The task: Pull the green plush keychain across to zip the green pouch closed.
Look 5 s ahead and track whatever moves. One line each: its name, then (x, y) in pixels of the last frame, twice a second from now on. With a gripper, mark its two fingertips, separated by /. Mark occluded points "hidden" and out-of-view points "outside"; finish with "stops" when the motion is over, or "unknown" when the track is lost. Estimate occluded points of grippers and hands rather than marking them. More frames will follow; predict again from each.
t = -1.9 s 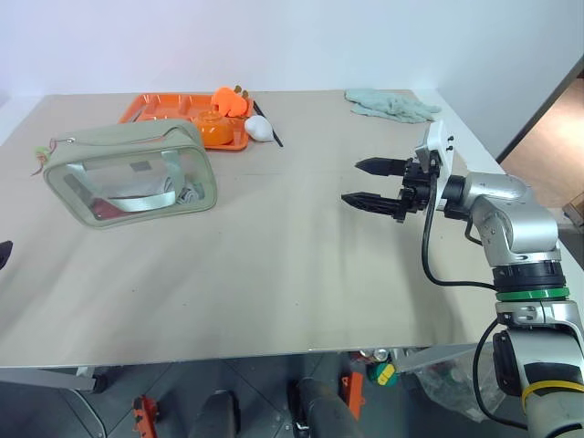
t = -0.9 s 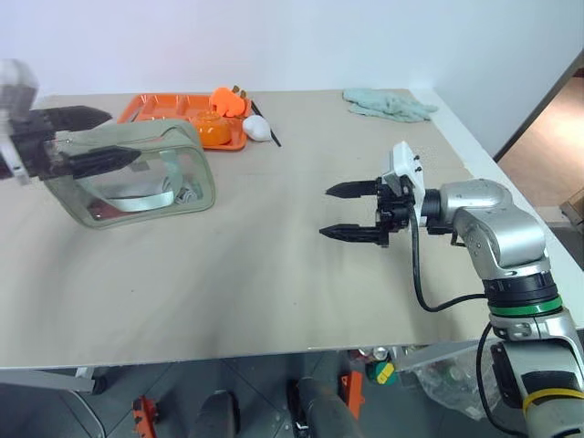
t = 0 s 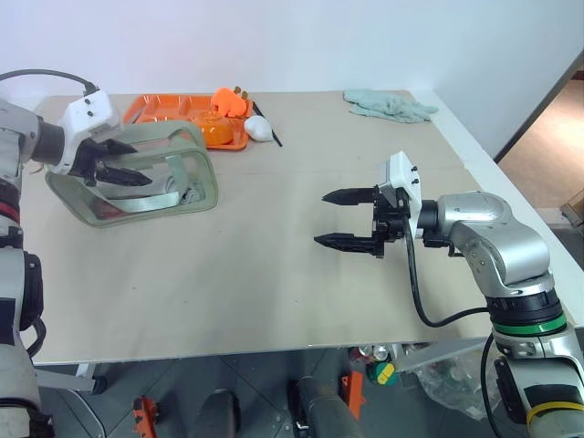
green pouch with clear window: (131, 173) (131, 174) (162, 188) (186, 200) (201, 207) (216, 215) (216, 215) (214, 216) (216, 220) (245, 223) (253, 225)
green plush keychain: hidden (43, 160) (76, 162) (99, 168) (119, 172) (140, 176) (140, 176) (137, 177) (134, 183) (154, 200) (162, 206)
left gripper: (139, 151)/(152, 182) (150, 167)/(153, 172) (181, 169)/(186, 180) (203, 164)/(209, 181) (203, 121)/(209, 148) (203, 78)/(210, 115) (105, 179)/(119, 201) (91, 199)/(108, 220) (97, 196)/(112, 215) (124, 193)/(135, 215) (112, 208)/(129, 221)
right gripper: (321, 199)/(313, 239) (321, 199)/(313, 239) (350, 146)/(343, 188) (373, 104)/(369, 146) (366, 113)/(360, 155) (358, 122)/(351, 163) (304, 175)/(297, 218) (281, 197)/(269, 238) (280, 223)/(274, 234) (309, 216)/(305, 220) (318, 212)/(314, 218)

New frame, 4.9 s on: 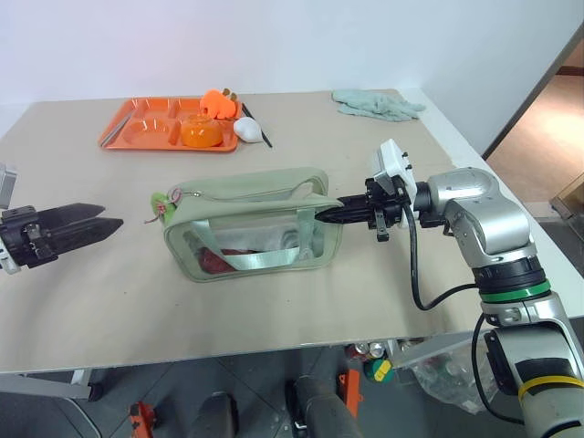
green plush keychain: (162, 206) (160, 206) (160, 205) (152, 169) (197, 166) (230, 186) (228, 222) (224, 238) stops
left gripper: (106, 208)/(124, 222) (136, 209)/(150, 219) (155, 213)/(162, 218) (146, 166)/(149, 172) (190, 151)/(191, 158) (212, 139)/(223, 166) (160, 164)/(175, 194) (145, 210)/(160, 242) (167, 232)/(176, 248) (178, 233)/(182, 236) (180, 233)/(184, 235)
right gripper: (318, 212)/(315, 217) (314, 214)/(310, 219) (312, 216)/(308, 221) (312, 216)/(308, 222) (311, 216)/(308, 222) (311, 216)/(308, 221) (310, 216)/(306, 221) (308, 217)/(304, 222) (307, 218)/(304, 223) (310, 207)/(307, 220) (337, 168)/(331, 197)

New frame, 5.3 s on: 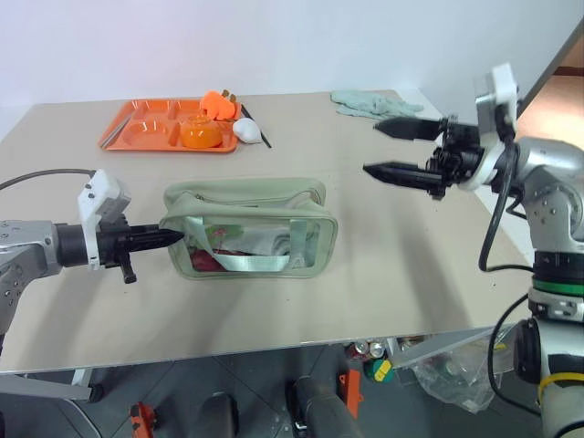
right gripper: (373, 126)/(362, 167) (314, 135)/(309, 160) (266, 171)/(268, 181) (250, 198)/(255, 208) (240, 211)/(245, 219) (230, 224)/(235, 230) (228, 220)/(232, 226) (228, 224)/(232, 229) (228, 223)/(232, 228) (227, 218)/(232, 225) (226, 214)/(232, 222)

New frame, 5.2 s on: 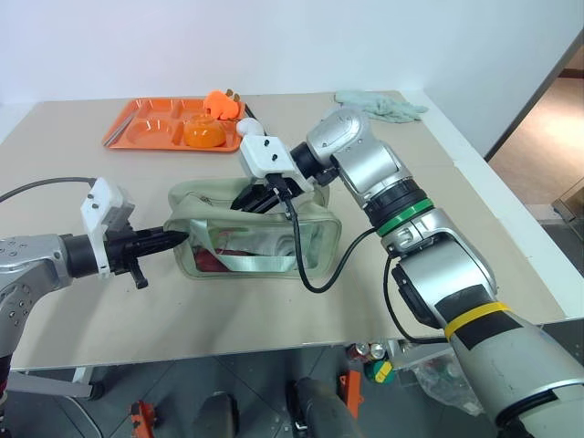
green plush keychain: (229, 236) (230, 237) (230, 238) (231, 238) (231, 238) (231, 238) (231, 238) (231, 238) (231, 238) (224, 212) (218, 186)
right gripper: (226, 213)/(233, 221) (227, 208)/(234, 221) (228, 203)/(235, 220) (227, 195)/(241, 233) (225, 202)/(245, 246) (231, 221)/(239, 232) (224, 219)/(245, 238) (222, 222)/(245, 245) (224, 233)/(234, 243) (224, 208)/(231, 218) (224, 183)/(229, 193)

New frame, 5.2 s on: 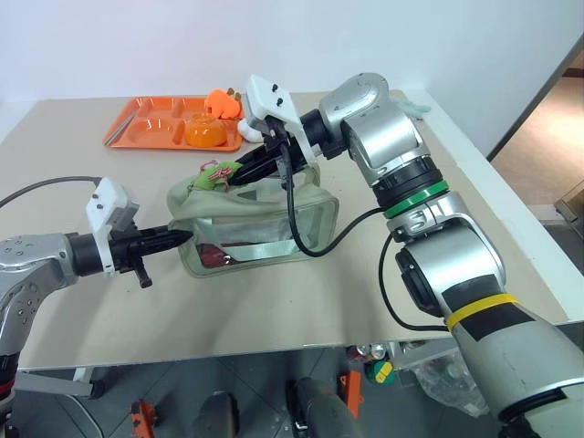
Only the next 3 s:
green plush keychain: (215, 176) (272, 159) (328, 144) (347, 162) (358, 195) (350, 219) (346, 241)
left gripper: (190, 232)/(193, 235) (196, 232)/(199, 235) (195, 233)/(199, 235) (198, 232)/(202, 235) (195, 227)/(200, 231) (184, 214)/(194, 221) (179, 204)/(193, 214)
right gripper: (224, 173)/(228, 183) (280, 144)/(285, 154) (335, 126)/(339, 136) (354, 149)/(358, 157) (365, 184)/(367, 193) (352, 203)/(351, 218) (353, 202)/(348, 227)

